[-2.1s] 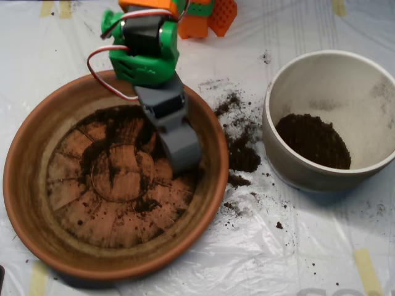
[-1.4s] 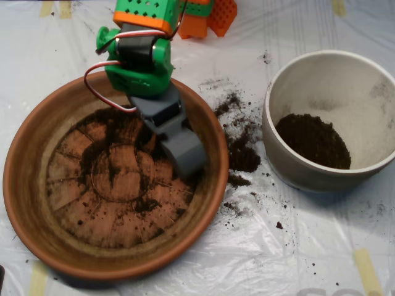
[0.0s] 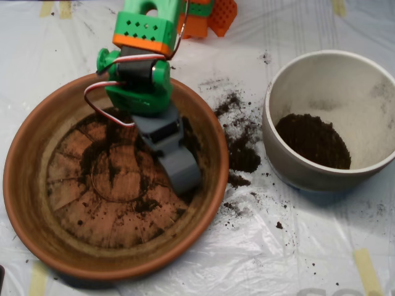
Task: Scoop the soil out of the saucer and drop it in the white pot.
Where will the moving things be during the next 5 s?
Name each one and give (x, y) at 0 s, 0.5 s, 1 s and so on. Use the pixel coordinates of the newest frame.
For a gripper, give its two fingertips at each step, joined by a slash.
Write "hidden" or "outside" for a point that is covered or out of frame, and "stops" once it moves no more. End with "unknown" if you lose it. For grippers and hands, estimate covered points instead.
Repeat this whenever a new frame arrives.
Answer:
gripper: (154, 148)/(179, 196) (154, 151)/(171, 176) (152, 144)/(159, 153) (142, 123)/(142, 123) (184, 105)/(184, 105) (254, 78)/(254, 78) (323, 95)/(352, 102) (303, 89)/(376, 116) (197, 87)/(209, 121) (149, 105)/(138, 147) (141, 135)/(130, 189)

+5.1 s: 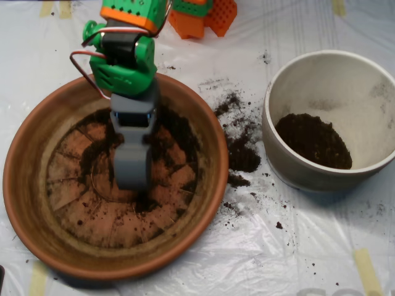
gripper: (139, 139)/(128, 195) (142, 154)/(135, 222) (145, 156)/(145, 214) (139, 149)/(141, 180) (131, 132)/(131, 143) (156, 131)/(156, 131) (182, 109)/(182, 109) (277, 97)/(277, 97) (317, 93)/(386, 108) (222, 102)/(237, 139) (104, 124)/(53, 167)

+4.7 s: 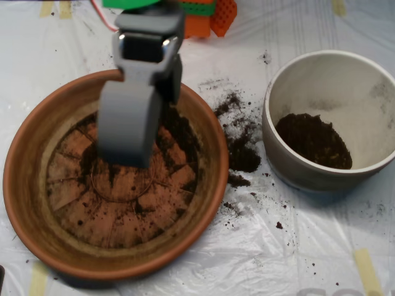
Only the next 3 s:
dark soil: (148, 125) (148, 125) (148, 125) (148, 125) (157, 123) (161, 123) (162, 123)
gripper: (151, 117)/(123, 161) (102, 127)/(53, 170) (110, 134)/(70, 180) (103, 138)/(88, 153) (129, 136)/(129, 136) (164, 139)/(164, 139) (252, 103)/(252, 103)

